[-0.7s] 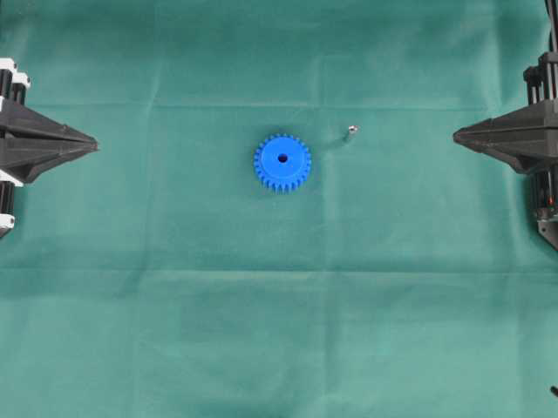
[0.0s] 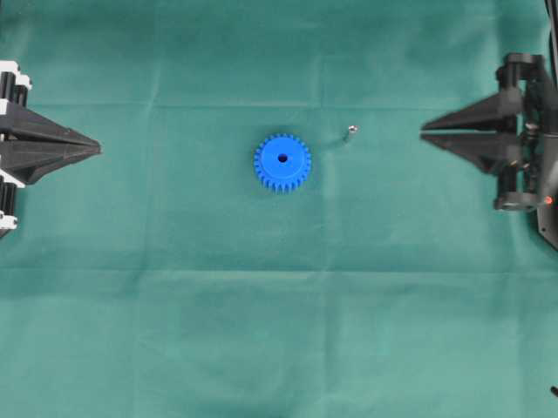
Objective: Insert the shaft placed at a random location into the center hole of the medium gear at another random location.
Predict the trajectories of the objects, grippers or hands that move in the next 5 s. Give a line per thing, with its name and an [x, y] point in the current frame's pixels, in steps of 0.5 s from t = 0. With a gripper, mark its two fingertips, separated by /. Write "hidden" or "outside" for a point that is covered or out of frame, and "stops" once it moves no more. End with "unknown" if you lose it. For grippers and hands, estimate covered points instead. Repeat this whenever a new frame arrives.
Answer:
small metal shaft: [351, 133] [351, 133] [351, 133] [351, 133] [350, 133] [352, 126] [349, 121] [325, 130] [288, 146] [284, 149] [282, 152]
robot's right gripper: [413, 141]/[413, 115] [358, 154]/[365, 102] [341, 154]/[350, 108] [342, 151]/[350, 112] [344, 133]/[345, 126] [343, 125]/[344, 118] [348, 120]/[349, 113] [317, 132]/[318, 124] [279, 146]/[280, 137] [276, 149]/[277, 141] [274, 154]/[275, 146]

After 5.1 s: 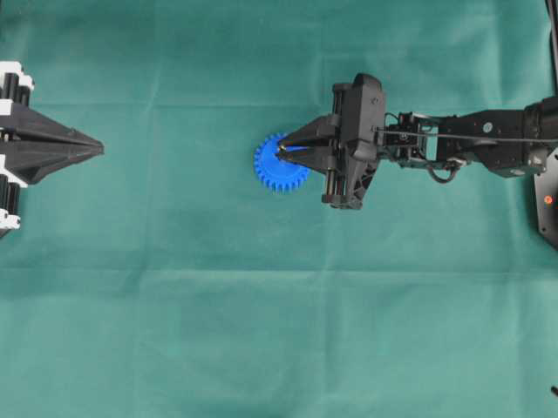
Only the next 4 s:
robot's right gripper: [274, 154]/[274, 146] [273, 152]/[273, 144] [272, 151]/[273, 143] [273, 148]/[273, 141] [273, 157]/[274, 149] [273, 158]/[274, 151] [271, 182]/[276, 131] [273, 173]/[277, 123] [286, 173]/[291, 122]

